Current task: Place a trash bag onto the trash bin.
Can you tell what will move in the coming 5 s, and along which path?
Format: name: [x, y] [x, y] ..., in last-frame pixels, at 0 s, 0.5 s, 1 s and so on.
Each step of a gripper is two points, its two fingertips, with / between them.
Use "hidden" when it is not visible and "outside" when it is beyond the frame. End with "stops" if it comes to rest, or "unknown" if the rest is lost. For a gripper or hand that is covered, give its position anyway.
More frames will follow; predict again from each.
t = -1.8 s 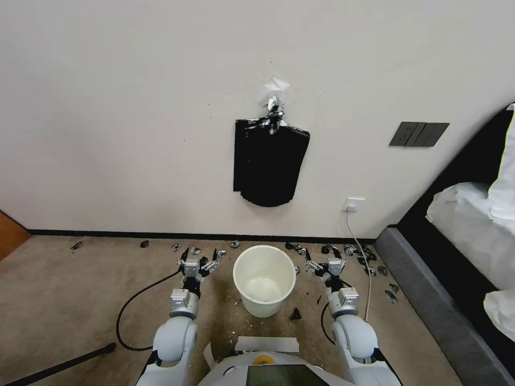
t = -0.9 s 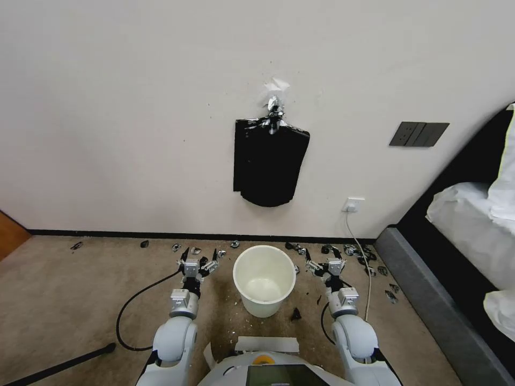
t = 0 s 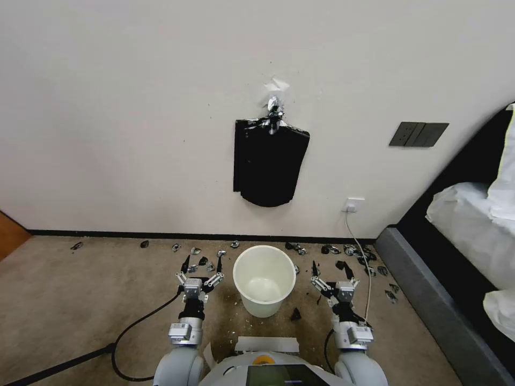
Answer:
robot's left gripper: [190, 257]/[220, 258] [183, 260]/[213, 260] [177, 259]/[207, 258] [173, 258]/[204, 257] [168, 258]/[200, 256] [167, 258]/[199, 256] [164, 259]/[196, 257] [163, 259]/[195, 257] [164, 259]/[196, 257] stops
robot's right gripper: [342, 260]/[312, 259] [314, 200]/[292, 199] [287, 153]/[271, 145] [282, 141]/[272, 126] [280, 129]/[271, 113] [274, 126]/[265, 109] [272, 120]/[263, 104] [274, 120]/[266, 104] [271, 114]/[268, 108] [272, 109]/[272, 109] [271, 119]/[271, 119]

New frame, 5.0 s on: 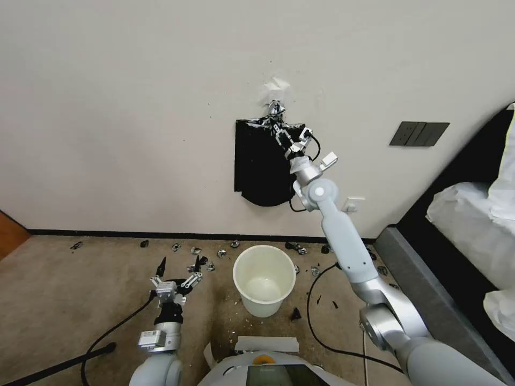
robot's left gripper: [167, 259]/[198, 257] [175, 259]/[206, 256] [178, 259]/[208, 257] [179, 258]/[210, 256] [181, 258]/[212, 256] [183, 258]/[214, 256] [189, 256]/[218, 255] stops
robot's right gripper: [271, 119]/[271, 119] [261, 158]/[261, 158] [262, 189]/[262, 188] [260, 205]/[260, 205] [258, 220]/[258, 220] [258, 225]/[258, 225] [274, 227]/[267, 229] [307, 218]/[283, 228] [306, 178]/[280, 199] [292, 176]/[271, 200] [297, 173]/[286, 188]

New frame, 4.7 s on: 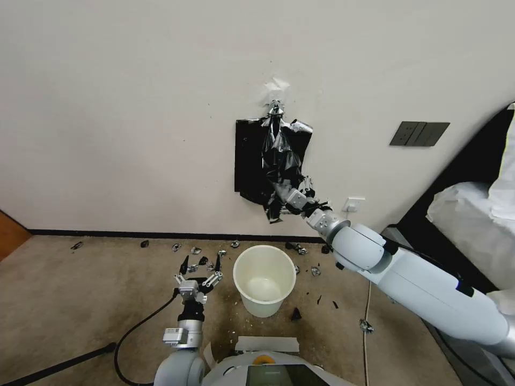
robot's left gripper: [189, 257]/[218, 256] [190, 257]/[220, 255] [189, 252]/[219, 251] [189, 213]/[221, 219] [200, 161]/[232, 181] [230, 142]/[255, 169] [259, 150]/[273, 181] [250, 149]/[260, 181] [230, 140]/[244, 170] [235, 155]/[245, 177] [237, 161]/[240, 168]
robot's right gripper: [294, 174]/[277, 197] [301, 175]/[294, 184] [303, 175]/[303, 175] [300, 154]/[299, 154] [284, 150]/[283, 150] [285, 149]/[285, 149] [291, 147]/[291, 147] stops

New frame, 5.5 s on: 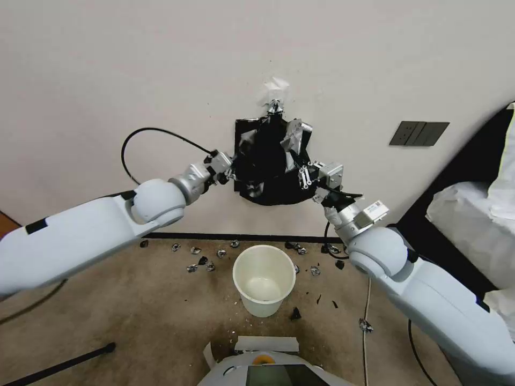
black plastic trash bag: [272, 159] [268, 183] [263, 211] [262, 241] [263, 253] [264, 258] [264, 264] [263, 275] [262, 285] [261, 291] [261, 291]
robot's left gripper: [235, 157]/[235, 157] [227, 176]/[227, 177] [234, 181]/[234, 181] [244, 191]/[244, 191] [251, 203]/[251, 203] [245, 228]/[245, 228] [237, 256]/[237, 256] [234, 281]/[234, 281] [234, 297]/[234, 297] [230, 313]/[231, 313] [228, 296]/[228, 296]
robot's right gripper: [292, 153]/[292, 153] [287, 185]/[287, 185] [289, 196]/[289, 196] [290, 212]/[290, 212] [293, 219]/[293, 219] [293, 238]/[293, 238] [292, 263]/[292, 263] [294, 282]/[294, 282] [300, 290]/[300, 290] stops

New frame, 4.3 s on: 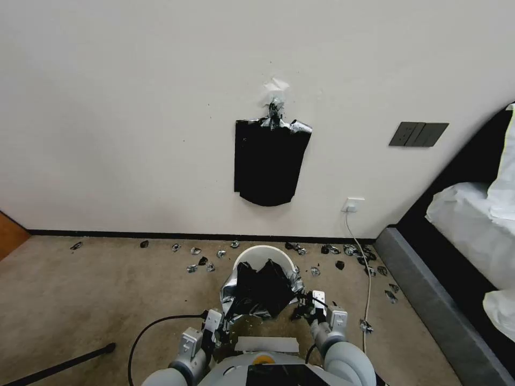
robot's left gripper: [231, 312]/[232, 312] [230, 301]/[230, 301] [225, 293]/[225, 293] [217, 296]/[226, 298] [208, 296]/[231, 304] [202, 283]/[229, 292] [192, 274]/[221, 280] [179, 277]/[210, 283] [168, 272]/[200, 276] [172, 273]/[204, 278] [174, 273]/[205, 277]
robot's right gripper: [298, 292]/[298, 292] [296, 291]/[296, 291] [297, 288]/[297, 288] [305, 291]/[295, 290] [317, 298]/[293, 296] [313, 274]/[288, 284] [297, 240]/[280, 253] [280, 242]/[269, 257] [272, 248]/[265, 258] [271, 252]/[269, 255] [271, 249]/[270, 250]

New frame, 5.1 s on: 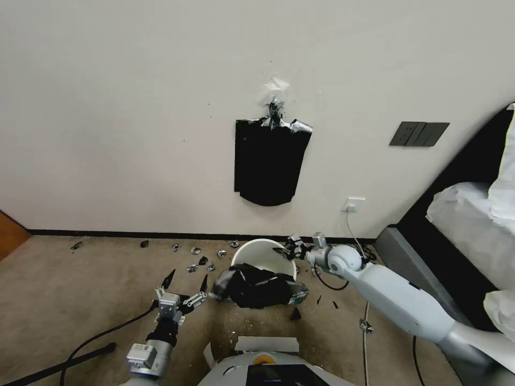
white round trash bin: [263, 273] [269, 274] [274, 275] [276, 277] stops
robot's left gripper: [175, 272]/[207, 276] [179, 268]/[210, 273] [184, 265]/[215, 269] [185, 265]/[216, 270] [187, 266]/[217, 271] [188, 269]/[217, 273] [190, 271]/[219, 275] [191, 268]/[221, 273] [202, 272]/[230, 278] [222, 266]/[247, 272] [231, 271]/[256, 272]
robot's right gripper: [273, 248]/[273, 248] [287, 247]/[286, 248] [302, 257]/[301, 257] [301, 272]/[300, 272] [307, 272]/[298, 269] [289, 248]/[266, 258] [262, 253]/[242, 268] [255, 262]/[245, 269] [253, 264]/[253, 264] [263, 258]/[263, 258] [265, 258]/[264, 259]

